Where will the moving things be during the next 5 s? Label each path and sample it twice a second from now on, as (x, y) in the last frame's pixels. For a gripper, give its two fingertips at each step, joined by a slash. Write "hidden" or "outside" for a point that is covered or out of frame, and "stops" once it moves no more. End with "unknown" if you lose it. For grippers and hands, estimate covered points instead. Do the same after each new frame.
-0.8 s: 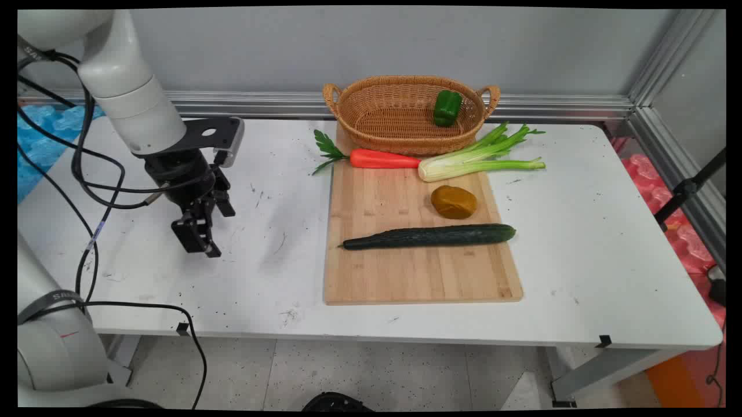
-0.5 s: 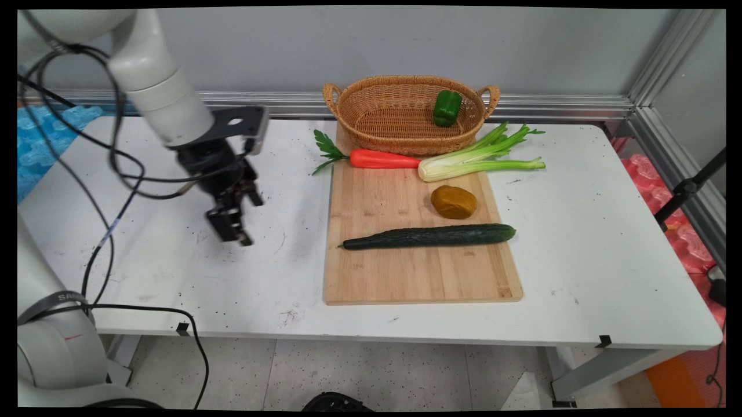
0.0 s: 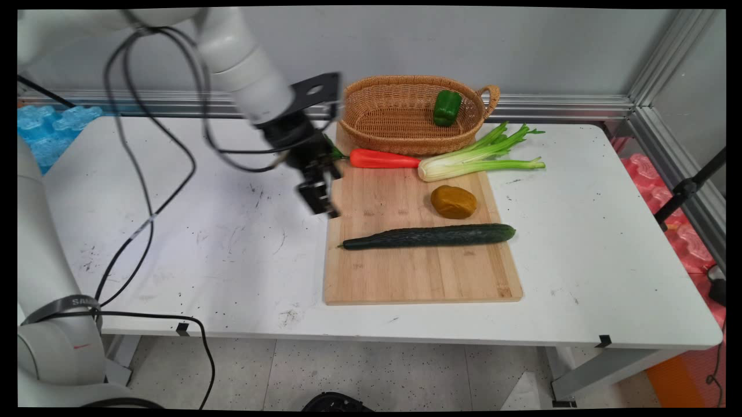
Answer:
brown potato: (453, 202) (453, 202) (453, 202) (453, 202) (455, 202) (459, 196) (461, 171) (446, 139) (422, 119) (398, 99) (397, 100)
robot gripper: (334, 215)/(339, 176) (407, 198)/(405, 161) (442, 202)/(438, 164) (452, 210)/(449, 174) (456, 212)/(452, 183) (461, 208)/(457, 183) (463, 184)/(459, 159) (449, 152)/(446, 128) (425, 131)/(422, 109) (402, 110)/(399, 90) (399, 113)/(396, 91)

